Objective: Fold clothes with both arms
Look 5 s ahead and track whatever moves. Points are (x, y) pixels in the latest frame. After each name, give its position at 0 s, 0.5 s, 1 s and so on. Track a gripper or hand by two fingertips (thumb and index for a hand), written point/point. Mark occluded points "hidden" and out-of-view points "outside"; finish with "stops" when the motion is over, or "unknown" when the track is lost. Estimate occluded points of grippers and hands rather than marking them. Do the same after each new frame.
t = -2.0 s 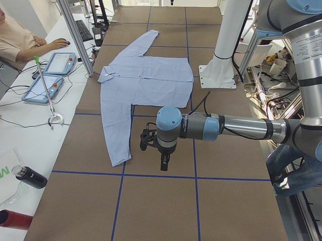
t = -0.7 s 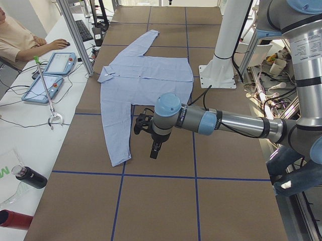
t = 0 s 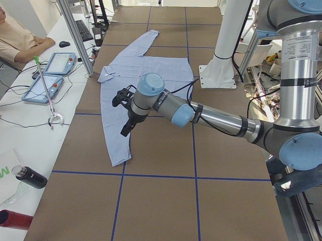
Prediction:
hand on the left: (49, 39)/(53, 40) (49, 39)/(54, 40) (49, 39)/(54, 40) (49, 39)/(54, 40) (48, 38)/(52, 39) (47, 36)/(50, 36) (45, 35)/(48, 34) (43, 35)/(46, 33) (41, 36)/(44, 35) stops
hand on the right: (40, 42)/(44, 44) (39, 42)/(43, 43) (34, 31)/(35, 32) (24, 14)/(23, 12) (21, 8)/(19, 5) (22, 8)/(19, 4) (22, 8)/(20, 3) (22, 7)/(20, 2) stops
robot's left gripper: (121, 133)/(133, 120) (115, 133)/(127, 120) (115, 132)/(127, 120) (115, 133)/(127, 120) (116, 133)/(128, 121) (116, 134)/(128, 121) (116, 134)/(128, 121) stops
robot's right gripper: (158, 5)/(157, 1) (156, 15)/(155, 11) (155, 27)/(155, 24) (156, 30)/(157, 28) (157, 32)/(158, 30) (158, 33)/(159, 31) (158, 34)/(159, 32) (158, 34)/(159, 33) (157, 33)/(157, 33) (149, 34)/(149, 34) (141, 44)/(141, 44)

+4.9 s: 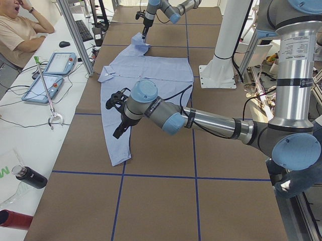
hand on the left: (41, 36)/(44, 35) (41, 36)/(44, 35) (41, 37)/(44, 36) (41, 37)/(44, 36) (41, 37)/(44, 36) (41, 38)/(44, 37) (39, 38)/(42, 37) (31, 26)/(34, 24) (25, 18)/(28, 15) (33, 26)/(37, 24) (32, 23)/(37, 21)
hand on the right: (21, 5)/(18, 1) (22, 5)/(18, 1) (22, 5)/(18, 1) (22, 5)/(19, 1) (22, 5)/(19, 1) (21, 9)/(17, 4) (22, 10)/(18, 5) (21, 9)/(17, 4) (22, 11)/(18, 7) (34, 25)/(35, 22) (32, 22)/(32, 19)
robot's left gripper: (118, 136)/(129, 123) (118, 136)/(129, 123) (118, 137)/(130, 123) (119, 139)/(131, 125) (120, 140)/(131, 126) (118, 136)/(130, 124) (117, 152)/(128, 138) (121, 158)/(127, 144) (121, 160)/(127, 147) (124, 160)/(129, 149) (125, 160)/(129, 150)
robot's right gripper: (142, 42)/(142, 42) (133, 55)/(133, 55) (127, 67)/(127, 67) (129, 77)/(131, 75) (126, 78)/(131, 71) (123, 64)/(128, 57) (126, 41)/(129, 35) (137, 25)/(137, 19) (139, 23)/(138, 17) stops

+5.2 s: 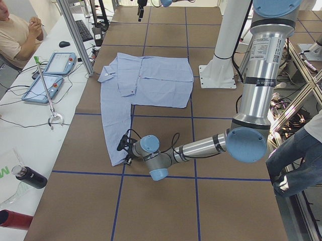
light blue shirt: (139, 90) (139, 90) (139, 89) (140, 87) (142, 84) (144, 81) stops
hand on the left: (32, 22)/(37, 20) (28, 20)/(34, 17) (28, 23)/(33, 21) (35, 39)/(39, 37) (36, 41)/(41, 42) stops
hand on the right: (32, 21)/(31, 18) (30, 20)/(28, 17) (32, 24)/(30, 22) (38, 38)/(40, 41) (38, 39)/(41, 42) (38, 38)/(41, 42) stops
robot's left gripper: (125, 159)/(129, 151) (126, 156)/(127, 153) (127, 146)/(127, 146) (125, 120)/(125, 119) (128, 79)/(128, 79) (133, 52)/(133, 52) (136, 57)/(136, 57) (141, 56)/(142, 52) (142, 61)/(146, 53) (147, 68)/(153, 60) (156, 87)/(162, 78)
robot's right gripper: (139, 22)/(139, 17) (139, 22)/(139, 17) (139, 22)/(139, 17) (139, 22)/(139, 17) (139, 22)/(139, 17) (140, 22)/(139, 17) (140, 22)/(139, 17) (140, 23)/(139, 17) (143, 28)/(143, 23) (158, 40)/(159, 35) (175, 46)/(177, 41)

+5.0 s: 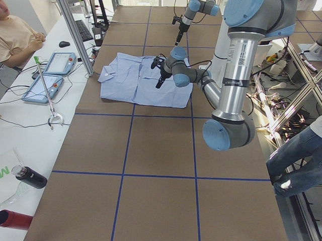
robot's left gripper: (157, 89)/(163, 79) (169, 107)/(172, 96) (176, 107)/(178, 96) (177, 107)/(178, 100) (178, 107)/(179, 102) (180, 107)/(180, 103) (181, 107)/(181, 103) stops

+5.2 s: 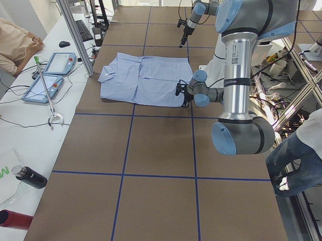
robot's left gripper: (183, 107)/(183, 105) (183, 105)/(183, 105) (184, 103)/(184, 103) (185, 101)/(185, 101) (185, 101)/(185, 101) (185, 101)/(185, 101) (185, 101)/(185, 101) (185, 101)/(185, 101) (185, 100)/(185, 100) (193, 82)/(193, 82) (199, 64)/(199, 64)
robot's right gripper: (180, 48)/(181, 43) (181, 50)/(183, 45) (185, 56)/(187, 52) (186, 60)/(188, 57) (187, 60)/(188, 57) (186, 60)/(187, 57) (186, 60)/(187, 58) (186, 59)/(186, 59) (185, 57)/(185, 57) (188, 45)/(188, 45) (190, 31)/(190, 31)

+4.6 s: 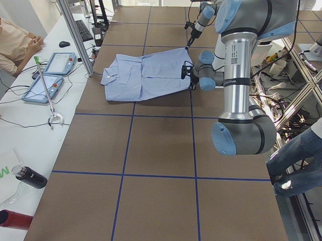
robot's left gripper: (196, 76)/(196, 75) (196, 64)/(196, 64) (164, 70)/(164, 70) (142, 75)/(142, 75) (129, 86)/(129, 86) (124, 90)/(124, 90) (122, 90)/(122, 90) (118, 91)/(121, 89) (116, 97)/(124, 90) (131, 106)/(138, 97) (149, 106)/(155, 96)
robot's right gripper: (190, 41)/(190, 41) (188, 30)/(188, 30) (167, 36)/(167, 35) (151, 38)/(151, 38) (141, 42)/(141, 42) (134, 49)/(134, 49) (131, 48)/(131, 47) (130, 47)/(131, 47) (130, 48)/(133, 45) stops

